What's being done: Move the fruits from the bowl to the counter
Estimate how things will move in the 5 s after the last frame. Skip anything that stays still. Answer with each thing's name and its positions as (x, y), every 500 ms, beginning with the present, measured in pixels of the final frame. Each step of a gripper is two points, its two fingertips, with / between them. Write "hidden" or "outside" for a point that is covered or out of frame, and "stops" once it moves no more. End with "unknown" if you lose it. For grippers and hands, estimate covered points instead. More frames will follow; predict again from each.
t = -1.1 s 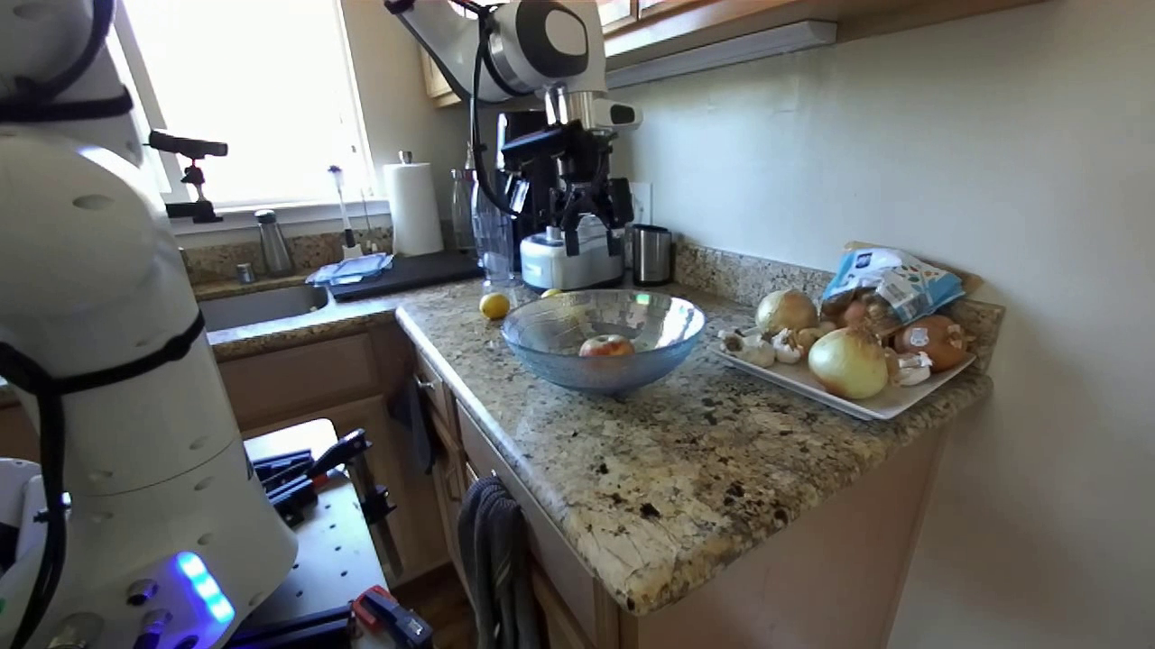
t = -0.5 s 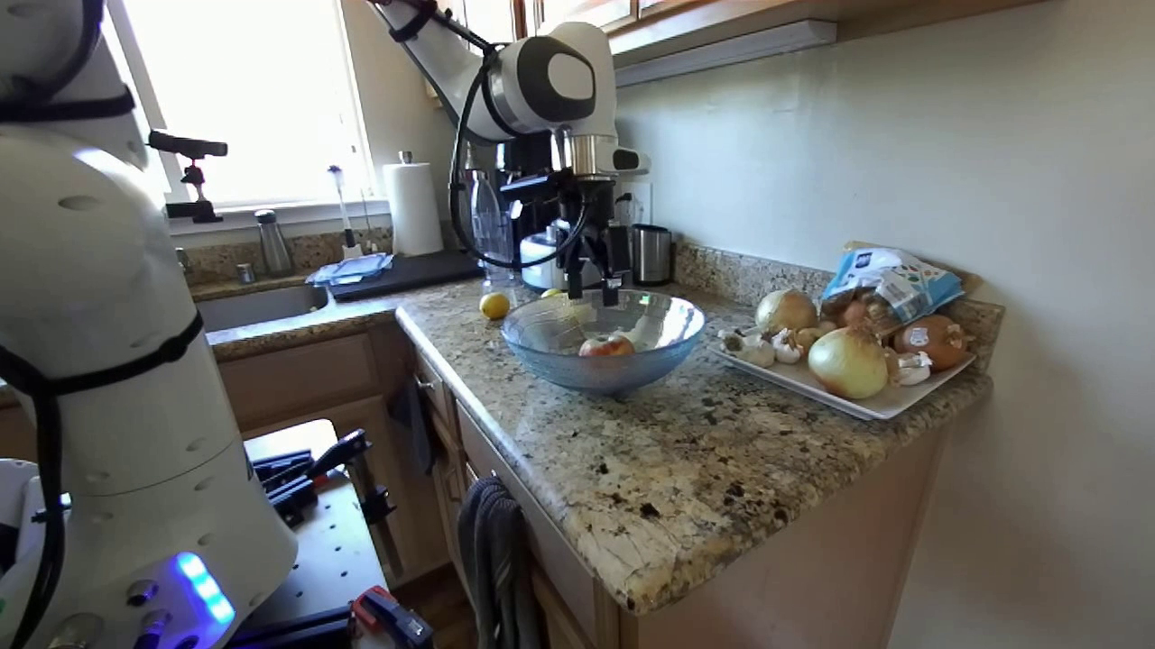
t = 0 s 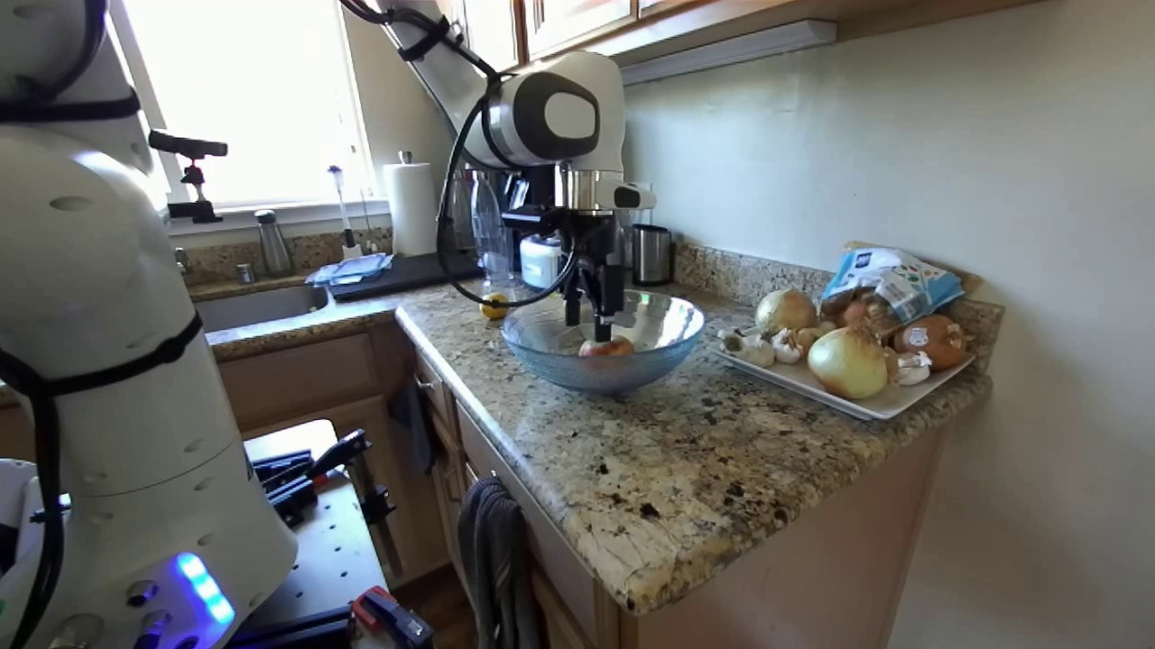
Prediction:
red-yellow apple: (606, 359) (606, 359) (606, 359) (606, 359) (606, 359) (607, 357) (606, 343) (588, 288) (543, 249) (511, 257) (488, 281)
gripper: (603, 340)/(575, 325) (611, 353)/(579, 337) (617, 356)/(581, 341) (622, 358)/(584, 344) (628, 364)/(587, 350) (636, 378)/(596, 364) (637, 364)/(599, 352) (622, 303)/(585, 295) (572, 255)/(539, 251) (521, 262)/(490, 256) (502, 291)/(472, 281)

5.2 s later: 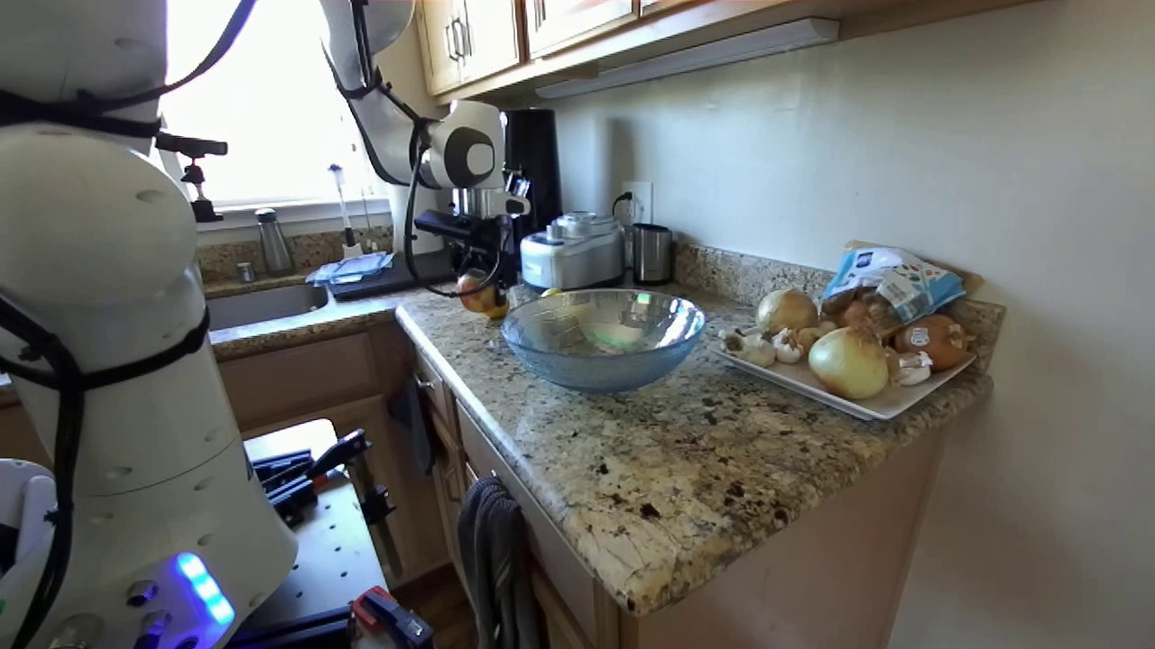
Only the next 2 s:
red-yellow apple: (478, 290) (485, 315) stops
gripper: (500, 304)/(470, 294) (509, 327)/(478, 319) (517, 318)/(483, 312) (525, 304)/(490, 300) (528, 275)/(492, 273)

